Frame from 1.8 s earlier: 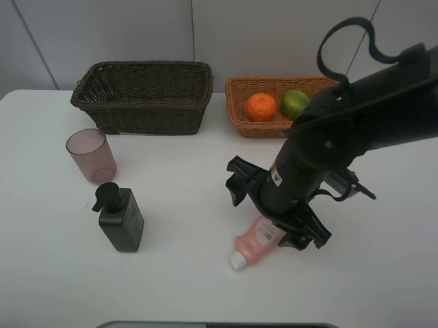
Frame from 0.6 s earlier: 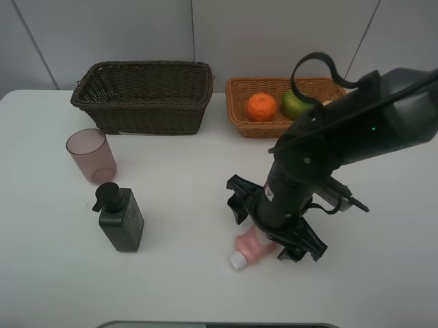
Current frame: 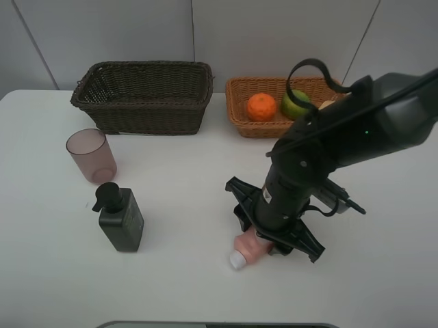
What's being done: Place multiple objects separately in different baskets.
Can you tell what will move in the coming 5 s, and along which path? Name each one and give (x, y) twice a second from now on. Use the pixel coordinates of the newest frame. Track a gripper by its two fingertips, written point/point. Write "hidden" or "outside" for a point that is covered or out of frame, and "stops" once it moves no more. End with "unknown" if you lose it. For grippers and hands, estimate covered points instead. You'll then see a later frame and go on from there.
pink bottle with white cap: (259, 240) (259, 240) (258, 223) (254, 188) (248, 151) (213, 100) (184, 64) (168, 59) (176, 70) (175, 83) (173, 95)
right gripper: (244, 231)/(272, 254) (244, 231)/(271, 254) (242, 217)/(271, 233) (238, 188)/(270, 190) (231, 156)/(266, 146) (196, 101)/(226, 94) (169, 63)/(193, 58) (159, 65)/(173, 59) (161, 76)/(174, 69) (162, 83)/(175, 74) (169, 88)/(187, 80)

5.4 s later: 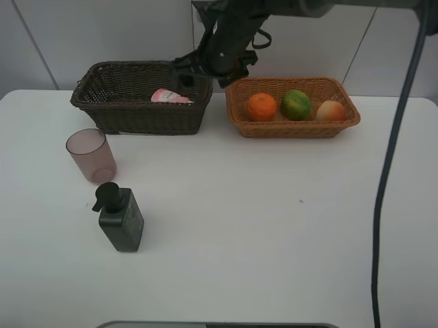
right gripper: (185, 86)/(224, 87) (239, 109)/(282, 104) (335, 126)/(386, 131) outside outside outside outside outside outside outside outside

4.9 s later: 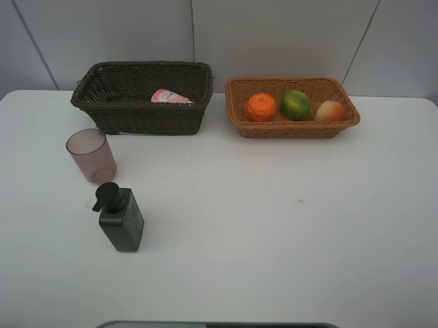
translucent pink cup: (92, 156) (92, 156) (92, 156) (92, 156) (92, 156) (93, 155) (92, 155) (91, 153) (85, 139) (76, 101) (80, 68)
left gripper: outside outside (3, 133)/(59, 141) (32, 140)/(80, 147) (48, 146)/(92, 150) (60, 154)/(100, 155) (78, 158)/(96, 158) (84, 157)/(91, 157) (76, 143)/(83, 143) (64, 105)/(71, 105) (68, 74)/(75, 73)

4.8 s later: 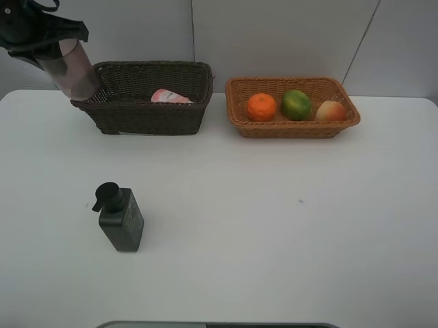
translucent pink cup: (70, 70) (91, 67) (112, 81) (111, 85) stops
left gripper: (56, 74)/(64, 74) (80, 74)/(87, 73) (103, 87)/(110, 86) (97, 90)/(116, 89) (86, 83)/(116, 81) (75, 75)/(116, 73) (74, 92)/(124, 93) (88, 147)/(144, 155) (83, 189)/(140, 194) (85, 209)/(141, 211) (90, 214)/(143, 216)

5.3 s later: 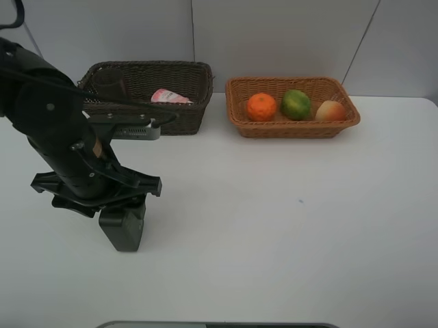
dark green pump bottle: (119, 217) (115, 217) (116, 219) (117, 214) (124, 175) (123, 97) (115, 60) (131, 61) (162, 63) (171, 71) (169, 83)
left gripper: (92, 217)/(142, 219) (98, 217)/(129, 219) (99, 218)/(130, 220) (99, 213)/(131, 215) (102, 172)/(137, 175) (99, 90)/(138, 95) (91, 53)/(130, 59) (112, 55)/(145, 60) (149, 63)/(175, 64) (158, 69)/(185, 70) (154, 73)/(186, 76)

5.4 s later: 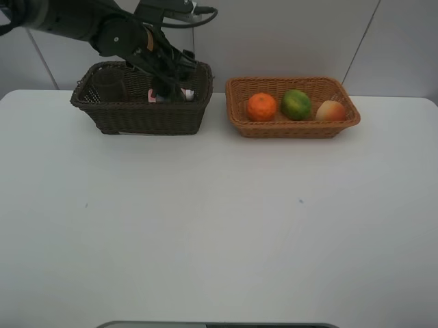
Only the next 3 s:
left gripper: (151, 77)/(186, 81) (103, 37)/(152, 43) (0, 53)/(16, 59) outside outside outside outside

